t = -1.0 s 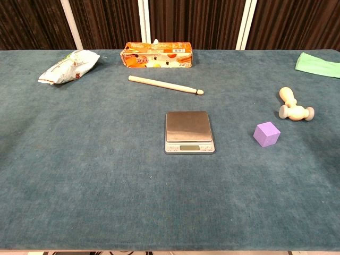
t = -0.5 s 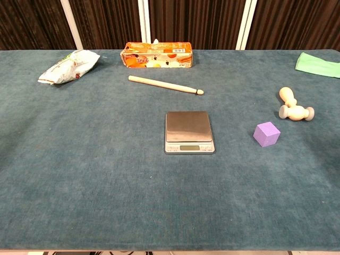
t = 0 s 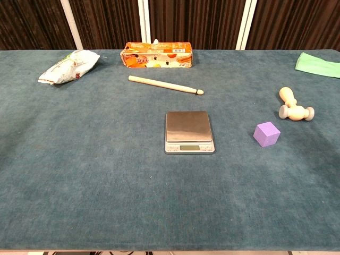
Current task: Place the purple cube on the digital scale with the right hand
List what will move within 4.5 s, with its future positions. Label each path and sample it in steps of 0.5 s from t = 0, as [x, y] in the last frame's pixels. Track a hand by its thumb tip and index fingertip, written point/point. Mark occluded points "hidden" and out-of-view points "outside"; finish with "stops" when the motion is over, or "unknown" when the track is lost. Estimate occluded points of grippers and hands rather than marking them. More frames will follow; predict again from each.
purple cube: [267, 134] [267, 134] [267, 134] [267, 134] [267, 135] [259, 130] [231, 120] [196, 121] [180, 124] [177, 124]
right robot hand: outside [296, 128]/[266, 95] [285, 132]/[259, 107] [278, 136]/[258, 120] [276, 138]/[260, 125] [266, 133]/[252, 120] [238, 123]/[225, 110] [201, 123]/[189, 110] [201, 119]/[186, 100] [237, 106]/[212, 69]

